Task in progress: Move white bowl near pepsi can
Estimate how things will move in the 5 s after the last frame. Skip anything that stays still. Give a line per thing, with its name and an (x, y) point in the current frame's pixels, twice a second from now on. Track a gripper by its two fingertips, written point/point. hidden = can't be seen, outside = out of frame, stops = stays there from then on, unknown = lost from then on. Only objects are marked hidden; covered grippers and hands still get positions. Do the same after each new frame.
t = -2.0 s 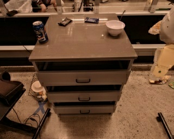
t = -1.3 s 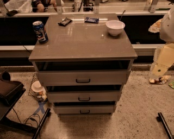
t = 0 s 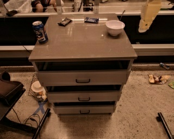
robot gripper: (141, 31)/(138, 0) (134, 29)/(129, 0) (123, 27)/(118, 0) (119, 31)/(112, 5) (120, 36)/(112, 7) (120, 38)/(111, 11) (120, 40)/(111, 14) (119, 45)/(112, 22) (118, 47)/(113, 27) (115, 41)/(112, 31) (113, 38)/(111, 32)

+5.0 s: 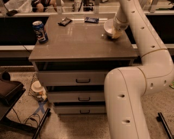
white bowl: (113, 28) (112, 27) (110, 27) (109, 19) (104, 12) (100, 12) (90, 15) (78, 21) (69, 27) (63, 34) (58, 38)
robot gripper: (113, 38)/(111, 32) (112, 37)/(111, 31) (111, 33)/(111, 28) (111, 25)/(110, 19) (109, 19)/(107, 13) (105, 19)/(104, 12) (96, 22)/(94, 15) (85, 29)/(83, 22) (77, 36)/(74, 29) (71, 43)/(68, 36) (66, 46)/(63, 40)

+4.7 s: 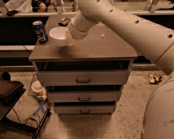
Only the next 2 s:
white bowl: (60, 37) (56, 39) (52, 41) (50, 43) (50, 43)
robot gripper: (69, 45)/(66, 38) (65, 47)/(62, 40) (61, 49)/(57, 42) (59, 50)/(55, 44) (60, 51)/(55, 45)

